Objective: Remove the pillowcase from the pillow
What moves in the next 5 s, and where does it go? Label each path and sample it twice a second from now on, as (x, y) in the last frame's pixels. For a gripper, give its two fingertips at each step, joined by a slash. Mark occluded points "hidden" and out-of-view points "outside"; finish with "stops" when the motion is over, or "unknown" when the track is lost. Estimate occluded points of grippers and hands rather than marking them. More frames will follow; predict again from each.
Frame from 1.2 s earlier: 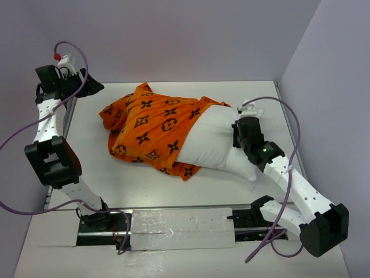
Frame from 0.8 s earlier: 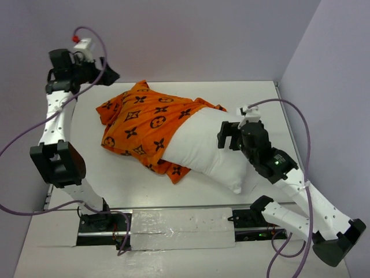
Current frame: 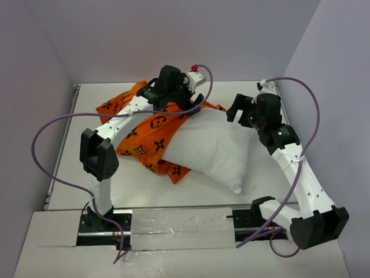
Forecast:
orange patterned pillowcase: (149, 127) (147, 128) (119, 132) (107, 150) (120, 149) (139, 131) (143, 115) (121, 111) (103, 104) stops
white pillow: (182, 139) (183, 135) (166, 127) (162, 137) (177, 147) (194, 148) (212, 131) (276, 113) (262, 110) (221, 119) (208, 123)
robot's left gripper: (189, 96)/(200, 110) (185, 103)/(185, 103) (145, 90)/(145, 90) (136, 110)/(136, 110) (138, 114)/(138, 114) (131, 105)/(131, 105) (122, 92)/(122, 92) (69, 100)/(69, 100) (107, 93)/(108, 93) (132, 96)/(150, 93) (98, 86)/(118, 77)
robot's right gripper: (228, 111)/(248, 116) (227, 111)/(246, 114) (199, 95)/(217, 85) (159, 106)/(166, 85) (157, 136)/(157, 127) (188, 119)/(188, 119) (219, 104)/(219, 104) (288, 77)/(288, 77) (241, 94)/(241, 94) (198, 115)/(217, 109) (215, 105)/(236, 100)

